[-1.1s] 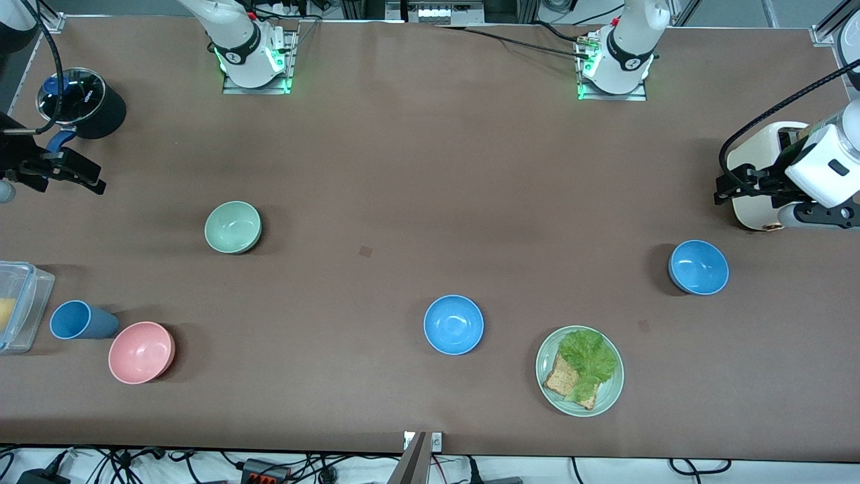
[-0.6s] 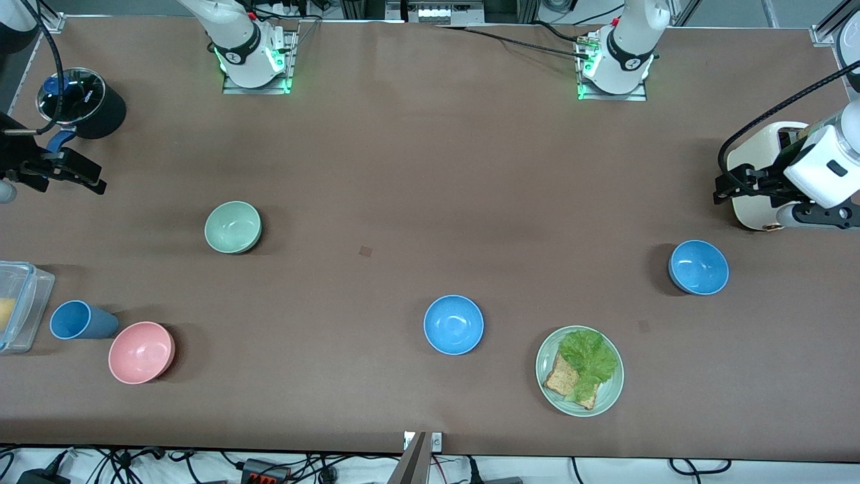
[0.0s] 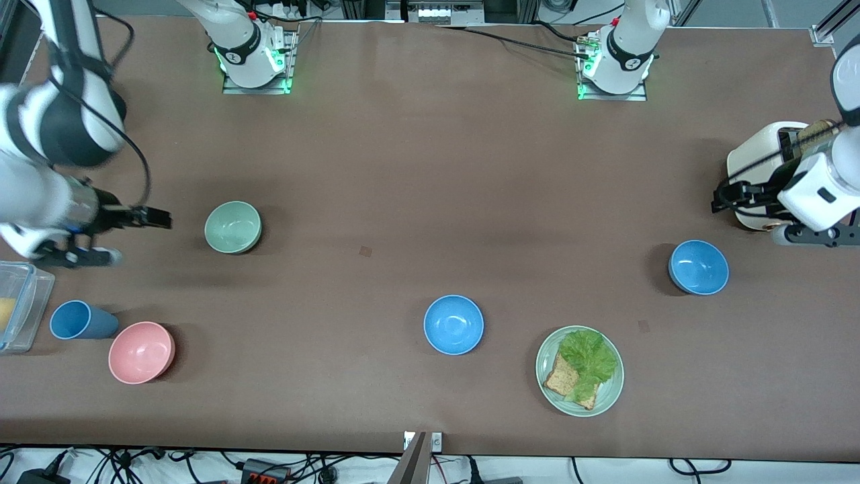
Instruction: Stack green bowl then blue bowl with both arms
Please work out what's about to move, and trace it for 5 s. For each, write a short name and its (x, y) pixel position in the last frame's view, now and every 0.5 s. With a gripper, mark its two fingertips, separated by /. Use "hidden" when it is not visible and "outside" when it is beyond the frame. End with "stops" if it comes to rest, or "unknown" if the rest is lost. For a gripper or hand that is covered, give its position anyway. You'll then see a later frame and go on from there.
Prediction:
green bowl: (232, 227) (232, 227) (232, 227) (236, 229) (267, 236) (336, 229) (392, 213) (431, 201) (438, 200) stops
blue bowl: (699, 268) (699, 268) (699, 268) (699, 268) (699, 268) (696, 266) (687, 258) (676, 245) (615, 238) (557, 228) (508, 216)
robot's left gripper: (715, 208)/(764, 210) (729, 265)/(772, 268) (732, 280)/(772, 286) (707, 272)/(743, 277) (707, 266)/(738, 271) (713, 269)/(723, 270) (714, 270)/(715, 270) (704, 253)/(706, 253) (640, 238)/(642, 238) (582, 228)/(584, 227) (485, 208)/(486, 207)
robot's right gripper: (127, 222)/(170, 223) (171, 232)/(208, 232) (189, 231)/(223, 231) (209, 229)/(216, 229) (234, 236)/(236, 236) (314, 229)/(316, 229) (371, 214)/(372, 214) (412, 195)/(413, 195) (404, 204)/(427, 207) (305, 229)/(348, 240) (240, 241)/(282, 258)

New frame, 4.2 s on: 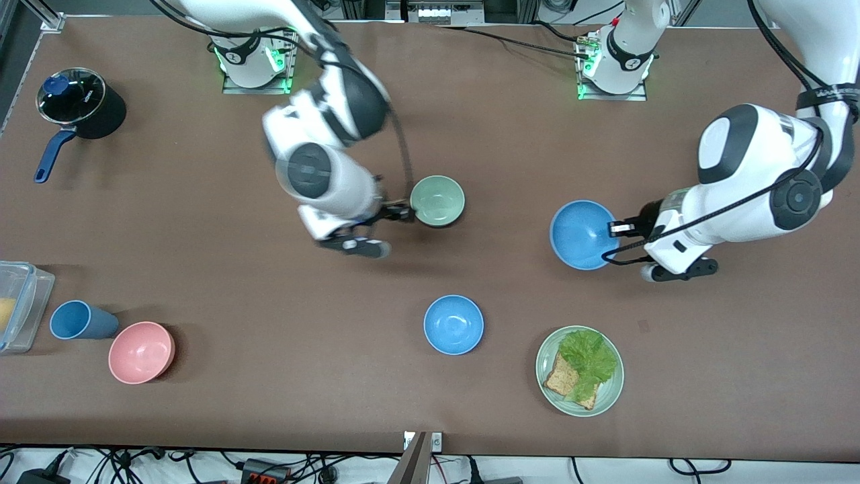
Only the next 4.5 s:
blue bowl: (585, 235) (536, 223) (487, 211) (438, 199) stops
robot's left gripper: (610, 231)/(612, 231) (539, 222)/(540, 222) (469, 199)/(471, 198) (462, 190)/(463, 189) (458, 186)/(460, 185) (461, 189)/(473, 184) (518, 215)/(536, 211) (585, 230)/(627, 231) (666, 238)/(711, 240) (697, 216)/(745, 217)
robot's right gripper: (368, 211)/(404, 218) (274, 235)/(317, 249) (206, 248)/(247, 266) (79, 244)/(122, 256) (31, 225)/(81, 230) (38, 205)/(89, 209) (55, 187)/(105, 191) stops

